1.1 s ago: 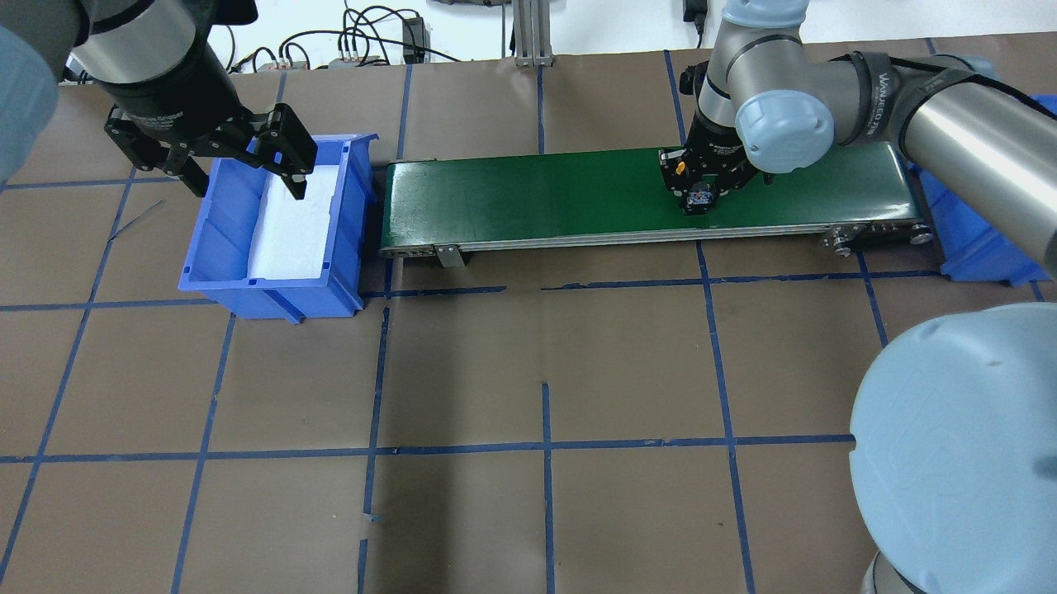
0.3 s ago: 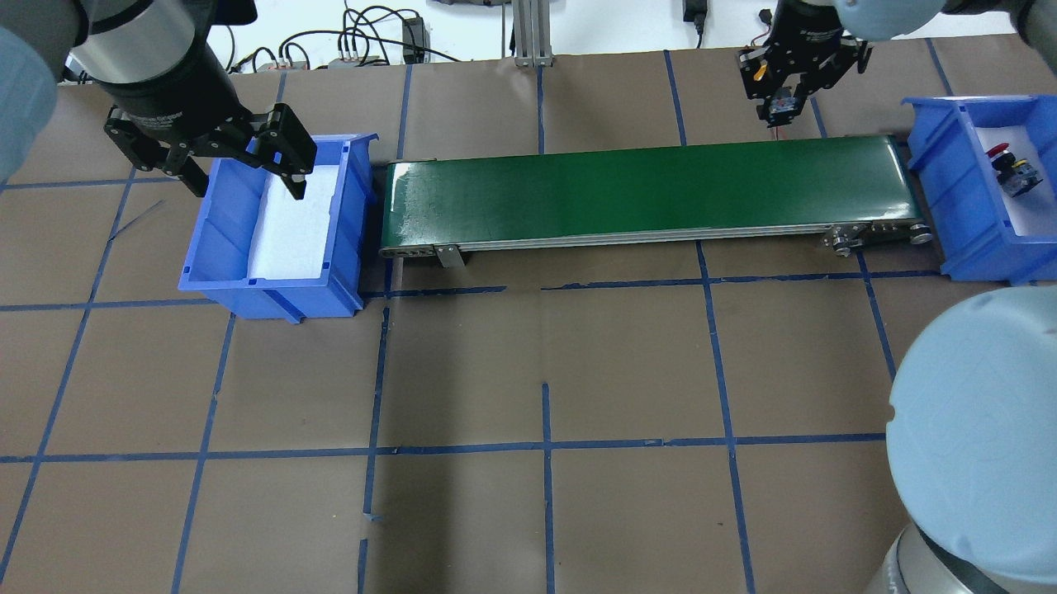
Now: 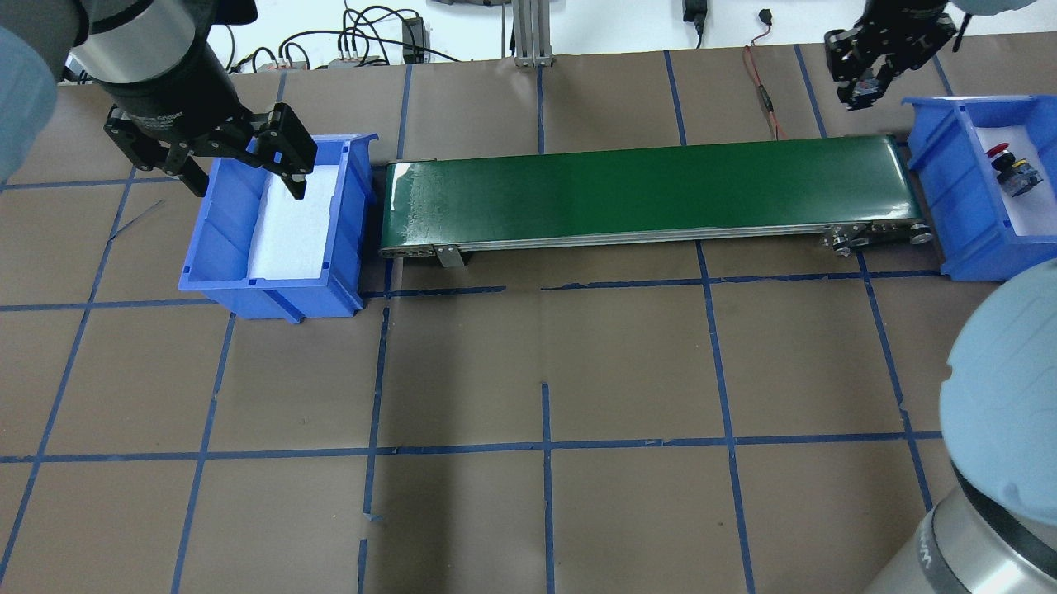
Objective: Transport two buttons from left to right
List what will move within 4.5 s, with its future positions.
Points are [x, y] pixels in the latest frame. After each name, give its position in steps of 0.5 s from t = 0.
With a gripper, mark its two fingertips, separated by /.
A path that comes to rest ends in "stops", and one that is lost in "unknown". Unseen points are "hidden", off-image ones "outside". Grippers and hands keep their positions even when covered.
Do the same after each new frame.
yellow-capped push button: [859, 86] [994, 93] [1033, 124] [1025, 147] [1017, 171] [1011, 186] stops
robot's right gripper: [847, 97]/[879, 93] [1006, 116]/[1036, 109] [1033, 156]/outside [1016, 178]/[1040, 172] [1007, 187]/[1032, 182] [1011, 177]/[1048, 169] [1009, 132]/[1052, 122] [904, 98]/[974, 86] [759, 149]/[843, 139] [739, 172]/[826, 166]

